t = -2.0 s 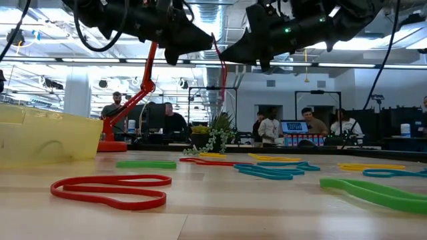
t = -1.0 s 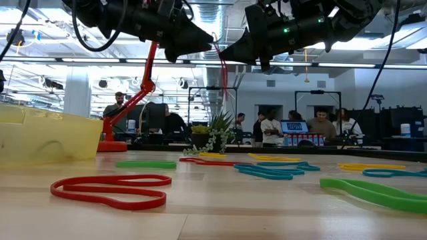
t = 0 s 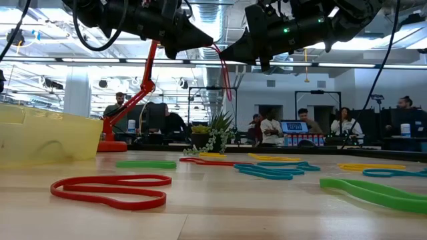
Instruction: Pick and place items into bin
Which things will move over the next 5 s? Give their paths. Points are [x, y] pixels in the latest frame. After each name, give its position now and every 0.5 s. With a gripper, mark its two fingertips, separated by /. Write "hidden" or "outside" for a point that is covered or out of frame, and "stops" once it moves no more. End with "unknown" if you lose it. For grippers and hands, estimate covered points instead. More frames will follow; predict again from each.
red rubber band: [223, 70] [212, 76] [171, 78] [77, 91] [41, 114] [45, 135] hidden hidden hidden hidden hidden
robot's left gripper: [211, 42]/[212, 41] [208, 52]/[208, 52] [170, 41]/[170, 41] [71, 70]/[71, 70] [46, 111]/[46, 111] [52, 124]/[52, 124] [60, 125]/[60, 125] [73, 127]/[73, 127] [79, 127]/[76, 126] [122, 89]/[122, 86] [126, 87]/[127, 84]
robot's right gripper: [219, 56]/[219, 56] [219, 60]/[221, 63] [238, 99]/[240, 101] [237, 98]/[239, 99] [238, 99]/[239, 101] [238, 100]/[239, 101] [239, 101]/[241, 103] [239, 101]/[241, 103] [239, 102]/[241, 103] [226, 128]/[228, 129] [209, 152]/[210, 150]

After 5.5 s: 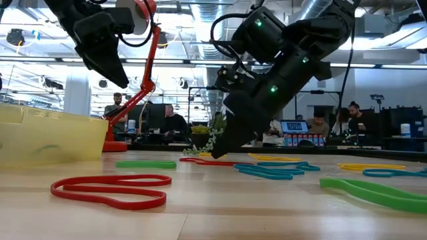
red rubber band: [215, 162] [215, 162] [208, 148] [206, 125] [206, 117] [203, 115] [192, 121] [143, 110] [43, 113] hidden hidden
robot's left gripper: [126, 86]/[127, 84] [126, 87]/[127, 84] [134, 81]/[136, 78] [180, 71]/[180, 69] [198, 75]/[199, 76] [198, 77]/[198, 77] [193, 83]/[193, 83] [139, 64]/[139, 63] [21, 89]/[21, 89] [30, 115]/[30, 115] [60, 115]/[57, 116]
robot's right gripper: [214, 157]/[216, 156] [213, 169]/[215, 168] [206, 133]/[206, 133] [200, 78]/[200, 78] [199, 76]/[199, 76] [197, 73]/[197, 73] [204, 86]/[206, 87] [222, 109]/[223, 109] stops

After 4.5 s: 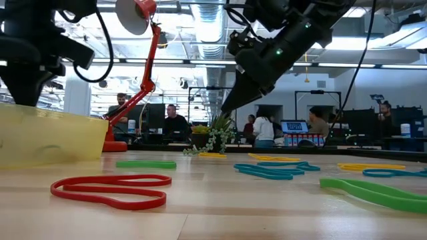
yellow rubber band: [213, 155] [213, 155] [213, 155] [213, 155] [213, 155] [213, 155] [200, 139] [201, 131] [202, 123] [184, 117] [136, 113]
robot's left gripper: [27, 115]/[27, 115] [59, 115]/[57, 116] [106, 98]/[104, 99] [141, 63]/[143, 64] [141, 67]/[143, 69] [141, 67]/[143, 69] [141, 67]/[143, 69] [161, 64]/[163, 64] [199, 76]/[198, 77] [203, 84]/[202, 84] [182, 89]/[182, 89]
robot's right gripper: [222, 111]/[224, 111] [222, 111]/[224, 111] [223, 108]/[224, 108] [212, 132]/[214, 132] [208, 152]/[213, 150] [208, 164]/[211, 163] [200, 126]/[200, 126] [202, 82]/[202, 82] [201, 75]/[201, 75] [201, 76]/[201, 76] [233, 107]/[234, 108]

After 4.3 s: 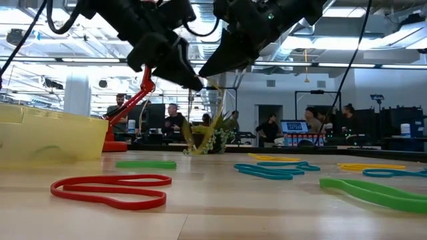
yellow rubber band: [203, 119] [155, 115] [107, 111] [59, 107] hidden hidden hidden hidden hidden hidden hidden
yellow rubber band: [274, 158] [274, 158] [274, 158] [274, 158] [274, 158] [274, 158] [274, 158] [274, 158] [274, 157] [258, 143] [228, 111]
robot's left gripper: [202, 86]/[201, 89] [197, 89]/[197, 89] [138, 59]/[138, 59] [50, 75]/[50, 75] [46, 110]/[43, 111] [83, 96]/[78, 97] [113, 76]/[112, 78] [143, 61]/[143, 61] [144, 61]/[143, 61] [145, 60]/[145, 60] [185, 64]/[188, 64]
robot's right gripper: [201, 75]/[201, 75] [216, 92]/[216, 92] [242, 113]/[242, 114] [238, 112]/[238, 112] [238, 112]/[238, 112] [293, 93]/[293, 93] [349, 132]/[348, 133] [283, 139]/[283, 138] [271, 161]/[272, 160] [262, 158]/[262, 158] [217, 71]/[217, 71]

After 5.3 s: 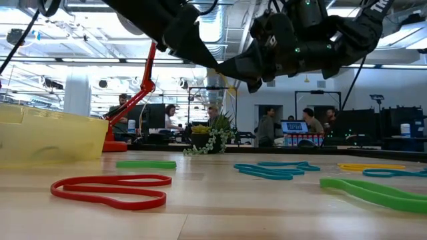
yellow rubber band: [221, 95] [218, 96] [216, 98] [176, 99] [126, 101] [84, 106] [71, 129] [69, 142] [72, 147] stops
robot's left gripper: [212, 64]/[215, 65] [215, 63]/[218, 64] [214, 68]/[214, 68] [210, 70]/[210, 70] [179, 60]/[179, 60] [70, 79]/[70, 79] [57, 114]/[57, 114] [62, 113]/[61, 115] [68, 115]/[67, 115] [85, 112]/[83, 112] [170, 56]/[171, 54]
robot's right gripper: [215, 69]/[215, 70] [215, 70]/[215, 70] [216, 72]/[216, 72] [218, 78]/[217, 82] [222, 89]/[221, 93] [225, 96]/[224, 99] [225, 96]/[224, 100] [224, 97]/[224, 101] [236, 119]/[235, 121] [250, 137]/[249, 139] [279, 156]/[275, 157]

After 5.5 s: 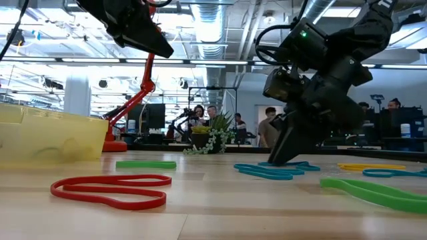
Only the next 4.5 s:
blue rubber band: [291, 165] [276, 157] [220, 120] [208, 100] [204, 95] [202, 105] [163, 102] [72, 107] [53, 120] [53, 125]
robot's left gripper: [170, 55]/[172, 53] [170, 54]/[172, 53] [178, 58]/[179, 57] [196, 40]/[196, 39] [199, 61]/[200, 62] [199, 63]/[199, 63] [158, 60]/[158, 60] [40, 80]/[40, 80] [31, 112]/[28, 115] [94, 90]/[92, 91]
robot's right gripper: [275, 166]/[271, 166] [250, 145]/[250, 145] [212, 70]/[212, 70] [205, 52]/[205, 52] [202, 45]/[202, 45] [203, 59]/[203, 59] [211, 88]/[211, 92] [215, 97]/[215, 101] [215, 97]/[215, 101] [214, 85]/[211, 89]

